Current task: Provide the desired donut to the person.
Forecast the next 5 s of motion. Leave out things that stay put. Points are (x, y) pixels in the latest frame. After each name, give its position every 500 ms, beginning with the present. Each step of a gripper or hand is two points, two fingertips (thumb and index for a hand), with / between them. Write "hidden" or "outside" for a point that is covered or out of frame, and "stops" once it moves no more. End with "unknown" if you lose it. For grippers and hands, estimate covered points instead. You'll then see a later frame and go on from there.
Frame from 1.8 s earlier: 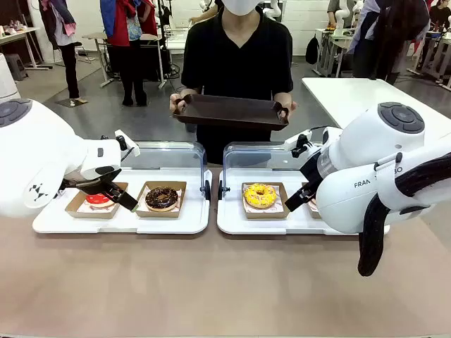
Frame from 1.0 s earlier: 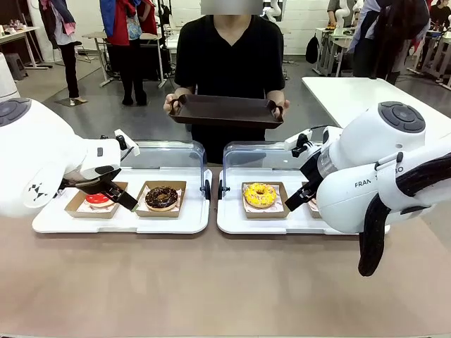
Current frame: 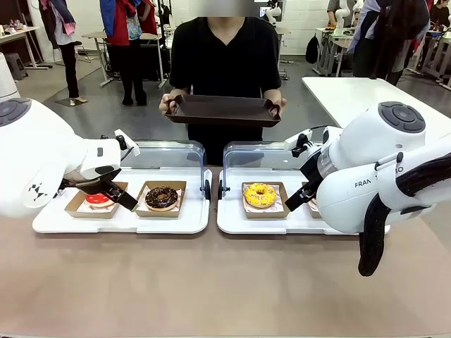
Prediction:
hand on the left: (166, 101)/(171, 110) (166, 101)/(171, 110) (167, 100)/(172, 110) (167, 100)/(172, 110) (167, 101)/(172, 111) (169, 101)/(172, 111) (169, 100)/(173, 110) (168, 99)/(173, 109) (168, 97)/(169, 110) (162, 79)/(158, 88) (152, 44)/(143, 50)
robot's left gripper: (135, 210)/(113, 195) (131, 207)/(109, 192) (91, 178)/(67, 159) (84, 175)/(60, 156) (86, 171)/(73, 156) (28, 148)/(47, 135) (1, 154)/(20, 134) outside/(4, 137) outside outside outside
robot's right gripper: (312, 192)/(288, 208) (316, 185)/(292, 201) (368, 150)/(336, 170) (377, 150)/(344, 171) (361, 146)/(339, 165) (382, 119)/(384, 128) (416, 138)/(414, 142) (438, 141)/(442, 150) (440, 131)/(450, 144) stops

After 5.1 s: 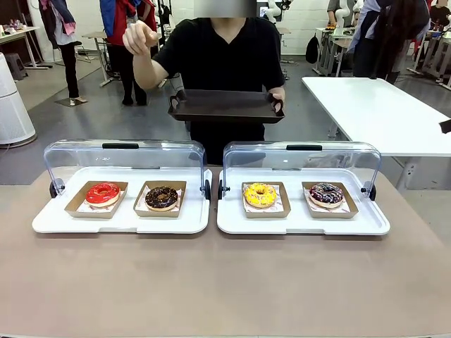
dark serving tray with handles: (226, 106) (222, 102) (218, 100) (213, 100) (212, 101) (216, 100) (219, 100) (222, 102) stops
hand on the left: (152, 39)/(142, 46) (164, 92)/(158, 113) (167, 105)/(163, 128) (163, 102)/(159, 126) (159, 104)/(157, 128) (165, 106)/(162, 130) (169, 107)/(166, 131) (171, 108)/(168, 132) stops
hand on the right: (278, 97)/(278, 108) (274, 93)/(274, 104) (271, 90)/(270, 102) (266, 90)/(264, 103) (266, 92)/(264, 105) (270, 92)/(268, 104) (273, 92)/(271, 105) (274, 94)/(272, 107) stops
robot's left gripper: outside outside outside outside outside outside outside/(32, 93) (108, 149)/(140, 126) (133, 201)/(157, 179) (132, 208)/(156, 187) (132, 212)/(155, 190)

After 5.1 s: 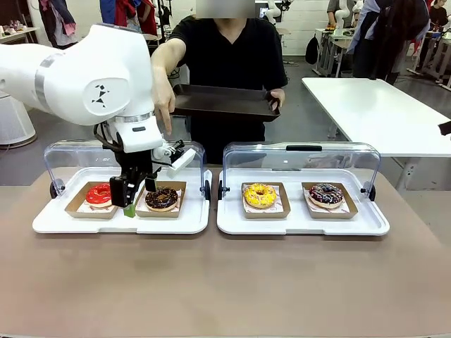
chocolate donut with yellow sprinkles in cardboard box: (161, 199) (161, 199) (161, 199) (161, 199) (161, 199) (161, 199) (161, 199) (161, 199) (160, 200) (159, 200) (151, 197)
robot's left gripper: (131, 215)/(152, 193) (128, 221)/(147, 198) (131, 228)/(148, 206) (128, 227)/(141, 206) (131, 221)/(142, 201) (133, 222)/(143, 203) (133, 224)/(143, 204) (138, 221)/(139, 218) (137, 223)/(141, 215) (139, 219)/(139, 219) (134, 212)/(134, 212)

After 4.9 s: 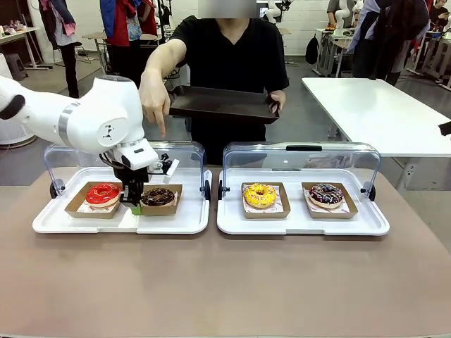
chocolate donut with yellow sprinkles in cardboard box: (158, 199) (125, 186) (97, 123) (108, 120) (106, 116) (106, 115) (114, 83) (148, 74) (177, 93) (182, 106) (182, 111)
dark serving tray with handles: (223, 105) (224, 104) (225, 107) (222, 111) (218, 114) (214, 120) (212, 121) (210, 120) stops
hand on the left: (166, 113)/(163, 137) (171, 97)/(167, 114) (166, 91)/(162, 107) (168, 94)/(166, 108) (161, 98)/(154, 112) (155, 104)/(148, 118) (153, 105)/(145, 118) (149, 102)/(143, 117) (145, 101)/(142, 117) stops
hand on the right: (276, 97)/(274, 111) (277, 96)/(275, 110) (279, 99)/(278, 111) (279, 99)/(278, 113) (283, 100)/(282, 117) (283, 105)/(283, 123) (283, 106)/(281, 124) (281, 105)/(280, 123) stops
robot's left gripper: (137, 214)/(137, 214) (92, 194)/(92, 194) (56, 138)/(56, 137) (72, 129)/(72, 128) (69, 124)/(69, 124) (69, 124)/(69, 124) (75, 100)/(75, 100) (117, 70)/(117, 70) (151, 96)/(151, 95) (159, 109)/(159, 109) (159, 113)/(159, 113)

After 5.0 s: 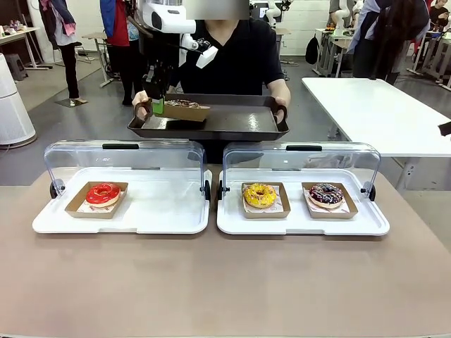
chocolate donut with yellow sprinkles in cardboard box: (182, 111) (182, 113) (182, 116) (181, 118) (180, 119) (179, 120) (182, 114) (193, 104) (200, 110) (204, 112) (204, 112)
dark serving tray with handles: (209, 118) (207, 120) (206, 121) (206, 121) (206, 122) (205, 123) (208, 118) (216, 108) (221, 113) (224, 114) (225, 114)
hand on the left: (145, 99)/(141, 115) (142, 101)/(140, 117) (140, 103)/(139, 119) (139, 104)/(139, 119) (138, 104)/(137, 120) (137, 105)/(136, 121) (138, 101)/(140, 116) (152, 94)/(154, 108) (163, 99)/(166, 113) (168, 101)/(168, 114) (168, 101)/(170, 114)
hand on the right: (280, 103)/(279, 120) (279, 104)/(278, 122) (278, 106)/(277, 123) (278, 106)/(277, 123) (277, 106)/(276, 124) (276, 107)/(275, 124) (276, 101)/(276, 118) (276, 94)/(276, 110) (276, 99)/(276, 113) stops
robot's left gripper: (159, 113)/(159, 113) (157, 117)/(158, 117) (155, 123)/(165, 111) (156, 121)/(164, 112) (154, 119)/(166, 106) (136, 114)/(152, 99) (58, 168)/(81, 143) (56, 182)/(80, 156) (56, 182)/(79, 156) (54, 188)/(76, 164) (38, 174)/(63, 155)

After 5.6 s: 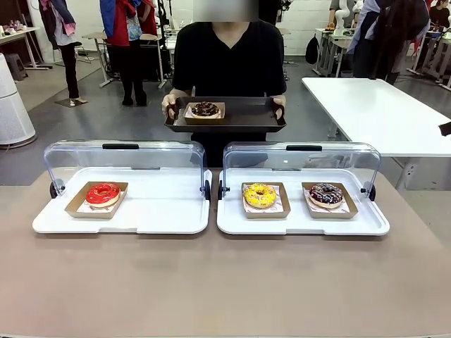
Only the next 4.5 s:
hand on the left: (169, 101)/(171, 115) (168, 97)/(168, 113) (122, 82)/(122, 93) (95, 97)/(87, 118) (95, 106)/(89, 129) (94, 108)/(89, 130) (94, 110)/(89, 133) (93, 110)/(89, 133) (96, 110)/(92, 133) (99, 110)/(94, 133)
robot's left gripper: outside outside outside outside outside outside outside (9, 145)/(40, 118) (59, 210)/(86, 183) (63, 219)/(91, 192)

